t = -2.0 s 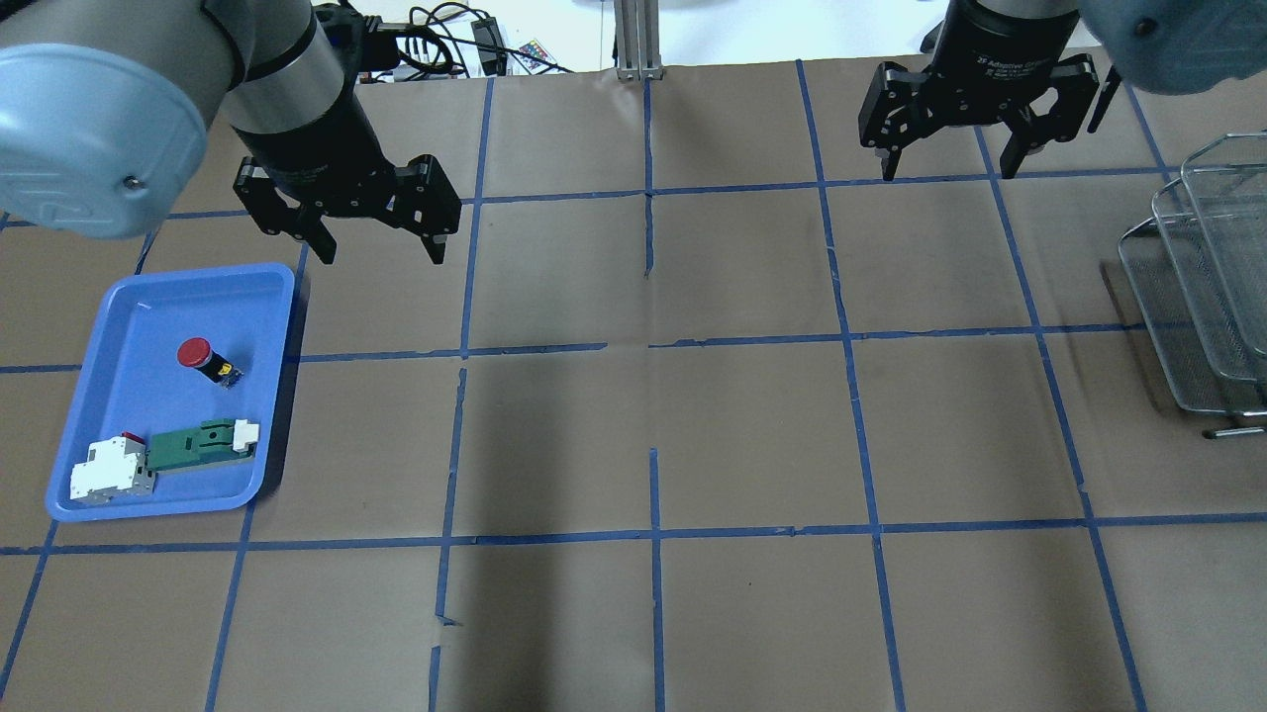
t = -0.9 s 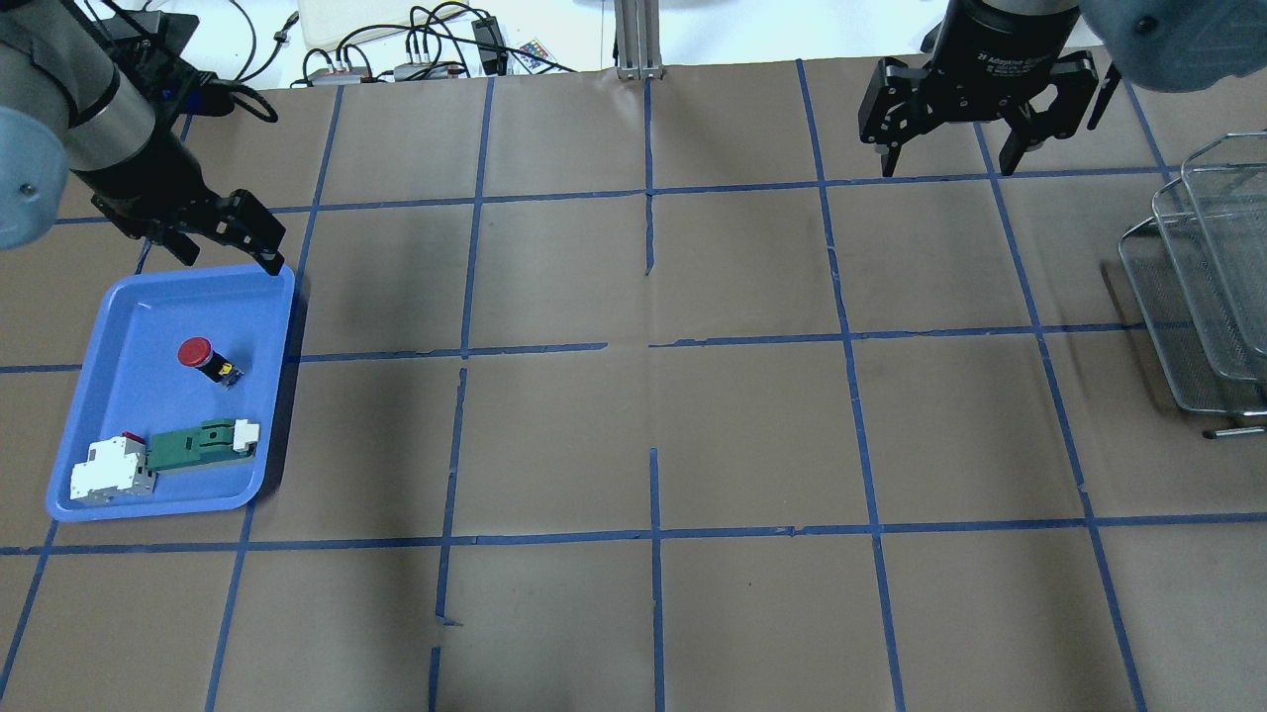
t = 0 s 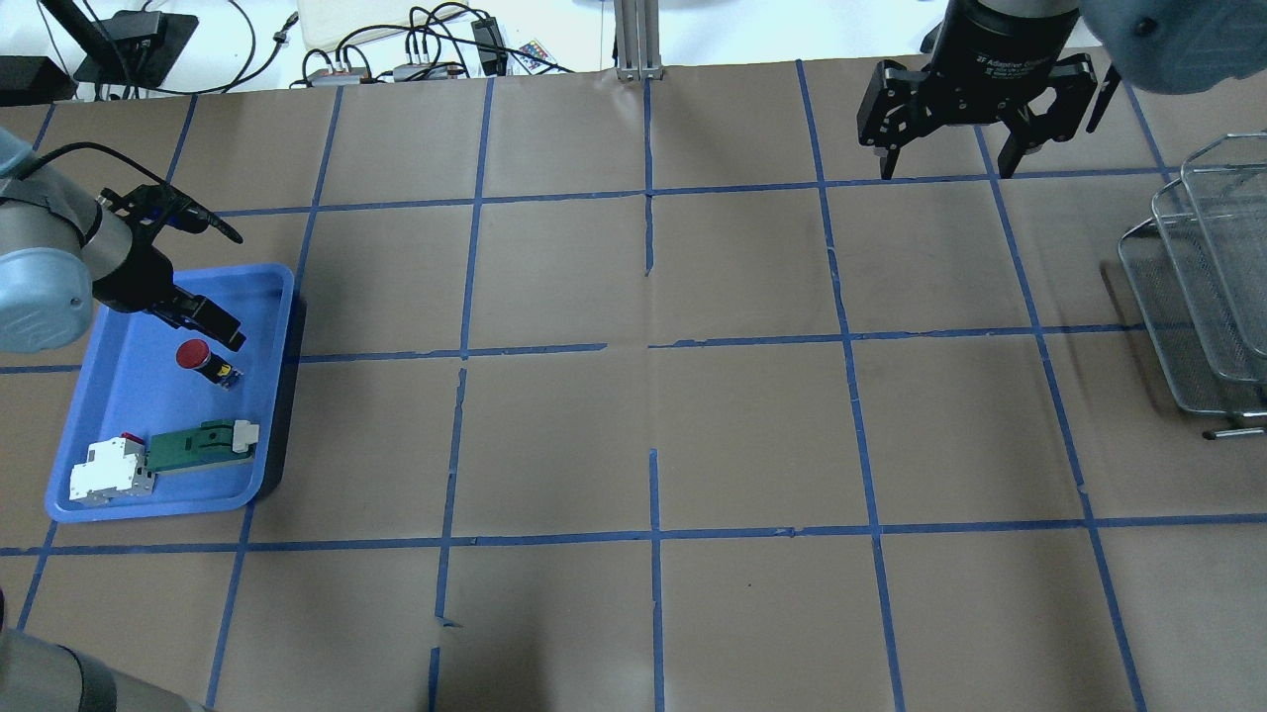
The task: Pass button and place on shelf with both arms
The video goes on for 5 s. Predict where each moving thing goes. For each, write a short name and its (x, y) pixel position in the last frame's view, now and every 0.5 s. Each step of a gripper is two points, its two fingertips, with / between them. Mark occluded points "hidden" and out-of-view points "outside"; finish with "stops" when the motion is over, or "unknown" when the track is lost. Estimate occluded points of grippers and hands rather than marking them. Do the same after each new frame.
red push button: (206, 362) (206, 362) (206, 362) (208, 362) (209, 353) (241, 343) (354, 319) (512, 272) (666, 225) (742, 192) (759, 192)
robot's left gripper: (184, 321)/(239, 341) (190, 334)/(240, 352) (189, 350)/(223, 362) (191, 358)/(222, 369) (193, 354)/(215, 362) (219, 341)/(242, 345) (343, 333)/(371, 321) (534, 309)/(556, 280) (661, 243)/(673, 202) (742, 208)/(748, 165) (756, 211)/(761, 168)
robot's right gripper: (891, 171)/(1000, 169) (892, 170)/(1001, 168) (892, 169)/(1001, 167) (893, 170)/(1001, 168) (893, 168)/(1002, 166) (895, 166)/(1003, 164) (899, 165)/(1008, 163) (909, 162)/(1018, 161) (919, 159)/(1029, 158) (924, 140)/(1030, 149) (951, 154)/(1051, 140)

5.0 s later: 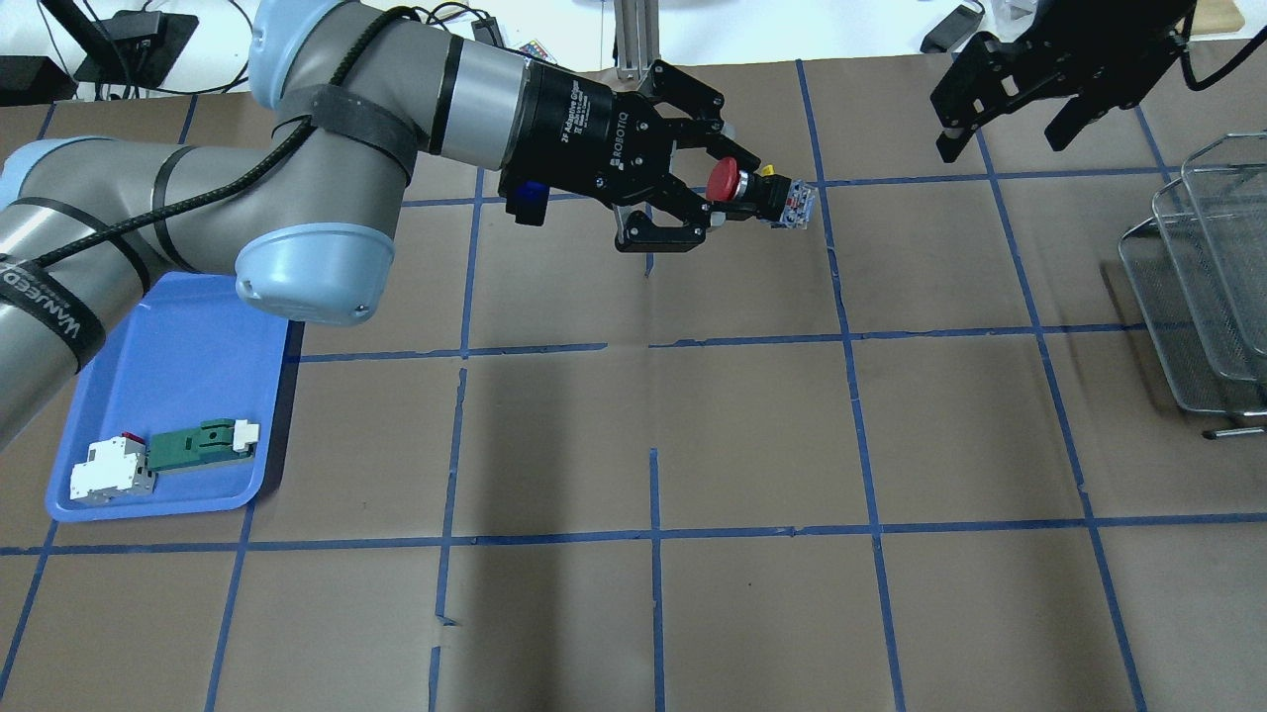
red push button: (758, 192) (763, 192) (764, 192) (773, 195) (791, 173) (795, 153) (800, 153) (803, 161) stops
robot's left gripper: (756, 211)/(761, 168) (759, 210)/(764, 167) (759, 210)/(764, 167) (766, 212)/(770, 170) (790, 186)/(793, 144) (792, 171)/(794, 128) (795, 173)/(797, 129) (799, 182)/(802, 137) (799, 190)/(802, 144) stops
robot's right gripper: (947, 152)/(1048, 141) (985, 176)/(1053, 133) (982, 183)/(993, 98) (964, 168)/(948, 60) (906, 233)/(892, 120) (843, 258)/(839, 143) (831, 243)/(831, 127) (832, 243)/(840, 133) (822, 243)/(842, 138) stops

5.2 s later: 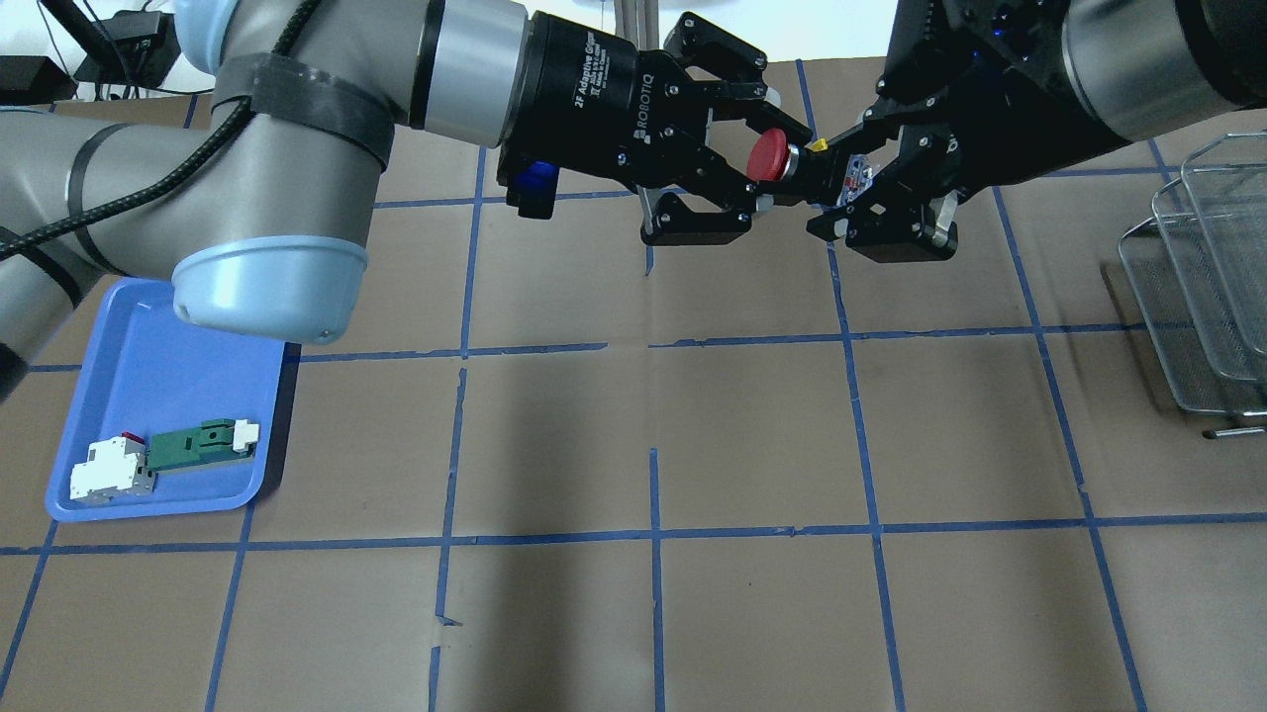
red push button: (810, 170) (813, 170) (832, 175) (943, 166) (1118, 170) (1234, 194) (1257, 229) stops
robot's left gripper: (807, 195)/(811, 143) (808, 200)/(812, 132) (773, 205)/(782, 77) (678, 213)/(699, 102) (588, 270)/(649, 185) (432, 280)/(533, 259) (368, 251)/(470, 260) (341, 217)/(443, 223) (330, 216)/(432, 218) stops
robot's right gripper: (817, 239)/(836, 148) (815, 222)/(826, 173) (824, 223)/(834, 174) (947, 216)/(959, 177) (1144, 193)/(1160, 161) outside outside outside (1086, 223)/(1161, 176) (907, 219)/(1003, 201) (894, 212)/(1002, 209)

